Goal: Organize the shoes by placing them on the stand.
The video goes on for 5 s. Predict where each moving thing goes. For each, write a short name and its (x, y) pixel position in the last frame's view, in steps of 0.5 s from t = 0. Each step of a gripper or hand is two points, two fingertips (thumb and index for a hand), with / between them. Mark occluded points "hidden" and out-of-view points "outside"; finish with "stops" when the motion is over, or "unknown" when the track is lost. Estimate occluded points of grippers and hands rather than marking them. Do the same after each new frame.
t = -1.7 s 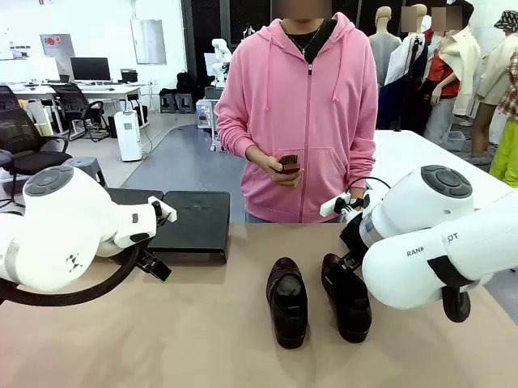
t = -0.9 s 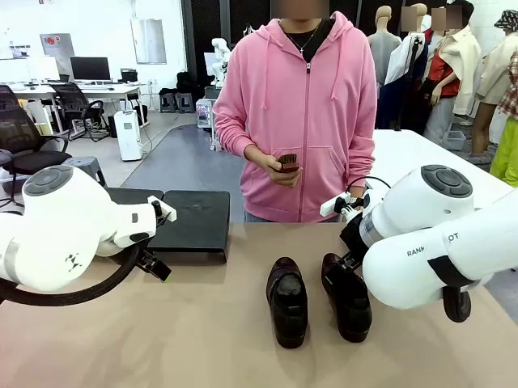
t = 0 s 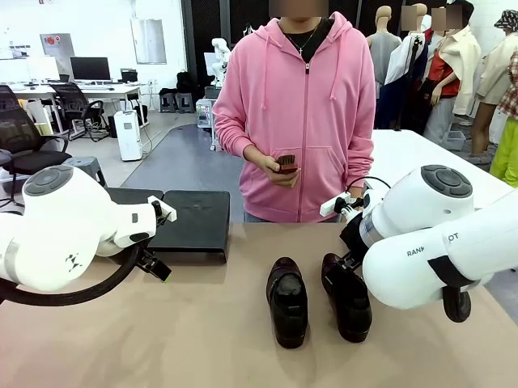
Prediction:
black leather shoe: hidden hidden (372, 251) (361, 238) (348, 222) (334, 206) (316, 194) (297, 183) (298, 181) (302, 181) (314, 184)
brown wooden shoe brush: (286, 164) (286, 164) (286, 164) (282, 165) (278, 165) (274, 166) (274, 159) (274, 152) (270, 153) (261, 151) (266, 155)
hand on the left: (279, 168)/(299, 171) (279, 168)/(300, 171) (279, 168)/(300, 171) (276, 169)/(296, 171) (271, 169)/(291, 172) (266, 170)/(287, 172) (270, 160)/(283, 164) (273, 150)/(279, 157) (268, 147)/(277, 159) (259, 144)/(269, 162) (264, 149)/(275, 166)
hand on the right: (332, 212)/(338, 219) (330, 213)/(336, 219) (328, 214)/(334, 220) (334, 208)/(342, 217) (341, 201)/(352, 214) (349, 193)/(363, 211) (328, 181)/(341, 202) (308, 168)/(319, 193) (310, 167)/(321, 193) (313, 167)/(325, 192) (327, 170)/(338, 196)
robot's left gripper: (166, 279)/(139, 261) (165, 269)/(137, 252) (71, 261)/(54, 241) (22, 245)/(8, 235) (35, 251)/(20, 238) stops
robot's right gripper: (355, 260)/(329, 278) (364, 245)/(336, 260) (457, 210)/(425, 212) outside/(491, 199) (492, 207)/(456, 205) (460, 211)/(424, 211) outside/(512, 235) (406, 222)/(371, 222) (441, 205)/(406, 200) outside/(496, 226) (433, 224)/(396, 220)

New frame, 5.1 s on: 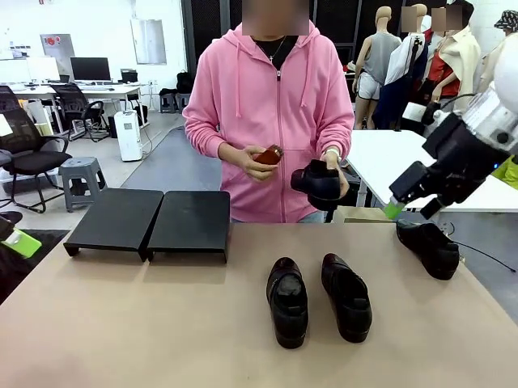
black leather shoe with strap: (287, 302) (287, 302) (287, 302) (287, 302) (287, 302) (287, 302) (287, 302) (287, 302) (287, 302) (287, 302) (282, 291)
black leather shoe: (317, 184) (362, 222) (380, 247) (380, 253) stops
brown wooden shoe brush: (268, 156) (275, 158) (282, 158) (282, 160) (270, 162) (265, 163) (259, 163) (259, 164) (269, 164) (280, 163) (291, 161)
hand on the left: (265, 150)/(277, 167) (272, 152)/(284, 168) (279, 151)/(290, 169) (279, 153)/(290, 171) (267, 155)/(278, 172) (262, 156)/(273, 173) (255, 158)/(267, 174) (255, 158)/(267, 175) (266, 157)/(275, 174) (279, 155)/(284, 173) (290, 154)/(295, 171)
hand on the right: (331, 171)/(342, 196) (378, 213)/(388, 230) (398, 240)/(407, 251) (392, 214)/(409, 227) (319, 221)/(329, 227) (316, 218)/(325, 226) outside outside outside outside (346, 214)/(355, 220)
robot's right gripper: (425, 217)/(390, 214) outside outside (455, 200)/(418, 196) (328, 227)/(290, 220) (324, 233)/(286, 225) (323, 278)/(284, 273) (320, 297)/(281, 294) (315, 303)/(286, 301) (305, 306)/(297, 305) (300, 285)/(299, 285)

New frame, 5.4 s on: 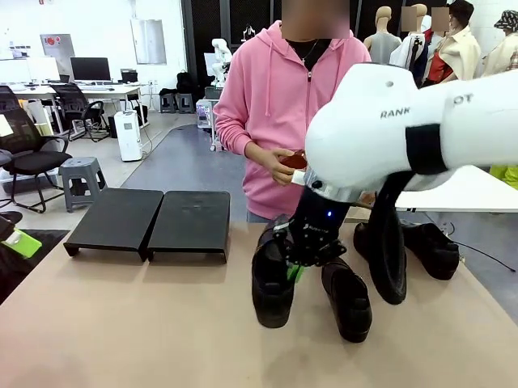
black leather shoe with strap: (274, 272) (230, 297) (186, 323) (192, 328) (198, 333) (203, 337) stops
black leather shoe: (428, 249) (428, 249) (428, 249) (413, 229) (398, 209) (375, 189) hidden (301, 178) stops
brown wooden shoe brush: (295, 161) hidden hidden hidden hidden (283, 163) hidden (264, 162) (260, 160) (261, 157) (271, 151)
hand on the left: (293, 154)/(296, 171) (290, 154)/(295, 171) (287, 154)/(294, 171) (286, 154)/(291, 172) (284, 155)/(289, 173) (281, 156)/(288, 174) (268, 155)/(278, 173) (262, 155)/(273, 172) (257, 153)/(268, 171) (258, 150)/(269, 167) (269, 143)/(278, 157)
hand on the right: (359, 205)/(368, 210) (402, 224)/(414, 234) (445, 242)/(460, 258) (430, 220)/(443, 239) (415, 198)/(426, 220) (392, 177)/(401, 202) (334, 170)/(343, 199) (315, 168)/(321, 194) (310, 166)/(315, 193) (312, 162)/(317, 189) (314, 163)/(318, 191)
robot's right gripper: (291, 278)/(289, 278) (215, 303)/(214, 302) (202, 321)/(201, 320) (213, 325)/(203, 324) (228, 304)/(198, 297) (310, 271)/(272, 259) (242, 318)/(201, 328) (295, 270)/(258, 267) (439, 257)/(409, 225) (482, 276)/(466, 239) (487, 274)/(469, 236)

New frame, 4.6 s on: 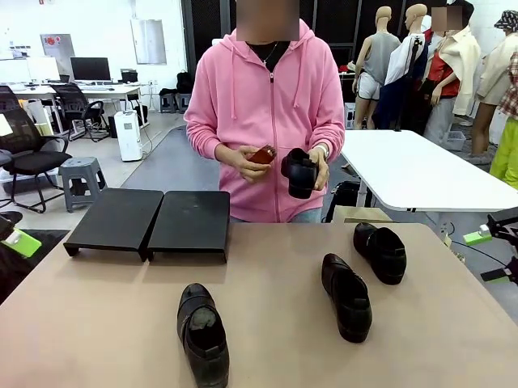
black leather shoe with strap: (203, 337) (203, 337) (203, 337) (203, 337) (203, 337) (203, 337) (203, 337) (204, 337) (204, 337) (206, 333) (204, 320)
black leather shoe: (299, 173) (300, 175) (304, 178) (315, 180) (320, 176) (324, 171) (327, 166) (324, 164) (321, 162) stops
brown wooden shoe brush: (261, 156) (274, 149) (289, 150) (295, 152) (299, 149) (301, 146) (304, 142) (308, 141) (311, 139) (308, 136) (306, 134)
hand on the left: (259, 150)/(270, 167) (271, 141)/(280, 155) (288, 142)/(298, 151) (293, 142)/(304, 150) (296, 139)/(306, 145) (299, 134)/(309, 138) (301, 129)/(312, 132) (304, 126)/(314, 129) (306, 124)/(316, 126) (304, 122)/(314, 125) (301, 121)/(312, 125)
hand on the right: (313, 162)/(317, 188) (314, 164)/(319, 191) (319, 167)/(324, 194) (330, 169)/(336, 197) (336, 164)/(342, 193) (340, 159)/(346, 188) (344, 153)/(350, 183) (340, 151)/(345, 181) (337, 150)/(340, 179) stops
robot's left gripper: (34, 250)/(19, 238) (34, 250)/(19, 238) (34, 250)/(18, 238) (169, 269)/(127, 271) (254, 250)/(205, 271) (247, 253)/(197, 271) (240, 303)/(190, 308) (252, 336)/(205, 338) (254, 335)/(219, 337) (242, 335)/(229, 336) (228, 326)/(226, 326)

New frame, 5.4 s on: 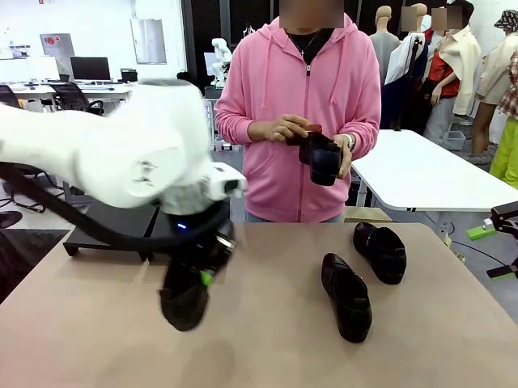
black leather shoe with strap: (193, 277) (157, 270) (121, 263) (115, 234) (117, 200) (104, 205) (104, 210) stops
robot's left gripper: (205, 280)/(203, 280) (120, 272)/(118, 272) (132, 272)/(130, 272) (108, 196)/(106, 195) (122, 202)/(120, 201) (108, 208)/(106, 208) (110, 207)/(102, 206) (115, 202)/(89, 197) (133, 212)/(98, 213) (97, 260)/(75, 279) (96, 261)/(76, 283)

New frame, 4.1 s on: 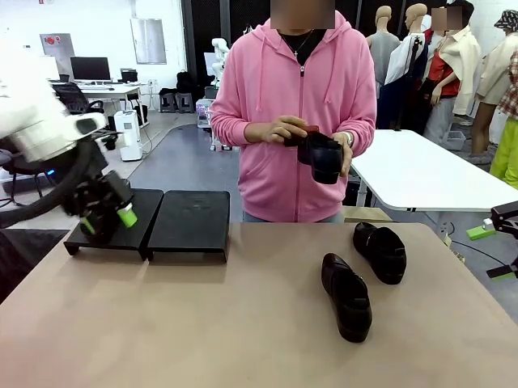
black leather shoe: (321, 158) (319, 158) (317, 158) (315, 158) (309, 160) (309, 162) (362, 182) (406, 219) (425, 250) stops
brown wooden shoe brush: (301, 136) (299, 136) (296, 136) (294, 136) (269, 132) (266, 131) (274, 131) (283, 137) (287, 145) (266, 181) (248, 213)
hand on the left: (297, 123)/(308, 126) (295, 123)/(305, 126) (293, 123)/(303, 126) (291, 124)/(301, 126) (264, 127)/(277, 135) (261, 128)/(274, 136) (269, 130)/(282, 137) (278, 135)/(291, 143) (282, 143)/(293, 153) (263, 179)/(266, 188) (236, 212)/(231, 220)
hand on the right: (337, 145)/(343, 175) (335, 145)/(342, 175) (333, 145)/(340, 175) (332, 145)/(339, 175) (324, 146)/(331, 177) (325, 148)/(333, 178) (379, 167)/(391, 186) (427, 211)/(438, 222) (445, 246)/(459, 256) (388, 228)/(400, 236) (331, 212)/(337, 218)
robot's left gripper: (132, 222)/(99, 226) (90, 258)/(71, 281) (98, 264)/(78, 286) stops
robot's right gripper: (487, 275)/(468, 236) (487, 274)/(468, 236) (487, 274)/(469, 236) (487, 274)/(469, 236) (487, 274)/(469, 236) (438, 243)/(404, 220) (508, 250)/(470, 219) outside outside outside (416, 230)/(375, 209)

